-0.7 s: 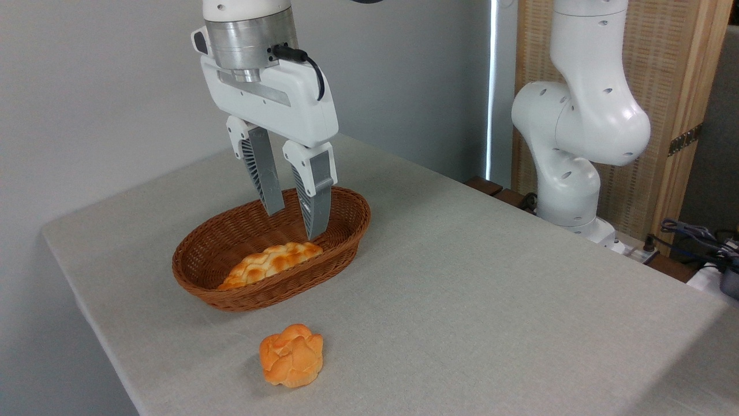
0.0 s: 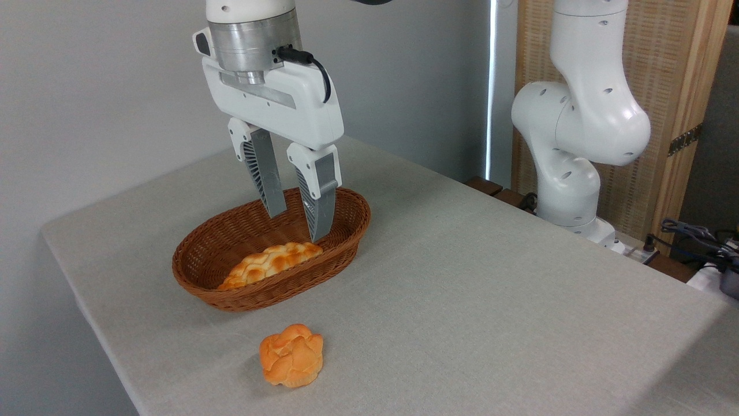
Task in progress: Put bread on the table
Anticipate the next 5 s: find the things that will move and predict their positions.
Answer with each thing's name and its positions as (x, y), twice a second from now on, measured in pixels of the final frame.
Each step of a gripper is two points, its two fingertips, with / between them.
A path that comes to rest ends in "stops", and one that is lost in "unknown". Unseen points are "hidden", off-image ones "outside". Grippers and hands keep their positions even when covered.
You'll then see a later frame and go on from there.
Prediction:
robot gripper: (278, 215)/(318, 240) (278, 214)/(317, 240) (270, 209)/(307, 236) (255, 211)/(285, 238) (249, 228)/(276, 255) (254, 239)/(279, 266) (257, 245)/(279, 274) (255, 246)/(277, 275) (259, 249)/(280, 276) (261, 252)/(281, 276) (264, 255)/(280, 275)

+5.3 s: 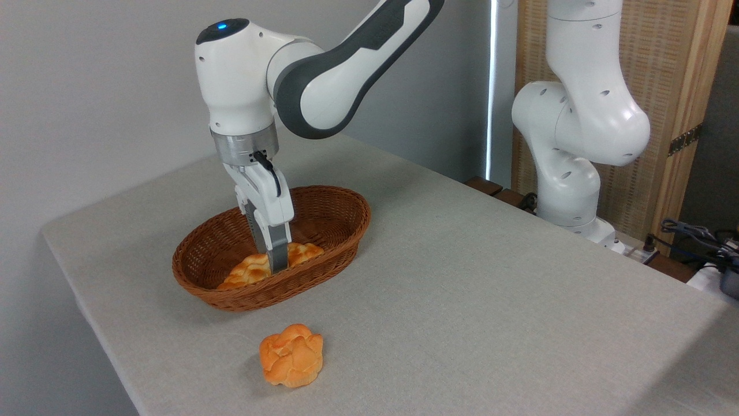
long braided bread loaf: (269, 268) (276, 259) (273, 241) (312, 259) (361, 287) (385, 303) (408, 320) (408, 321) (408, 329) stops
robot gripper: (266, 257)/(279, 275) (271, 247)/(284, 263) (267, 226)/(280, 242) (303, 243)/(317, 258) (350, 270)/(365, 285) (372, 288)/(391, 304) (395, 305)/(417, 322) (395, 305)/(418, 322) (385, 298)/(424, 326) (331, 262)/(369, 289) (274, 198)/(313, 225)

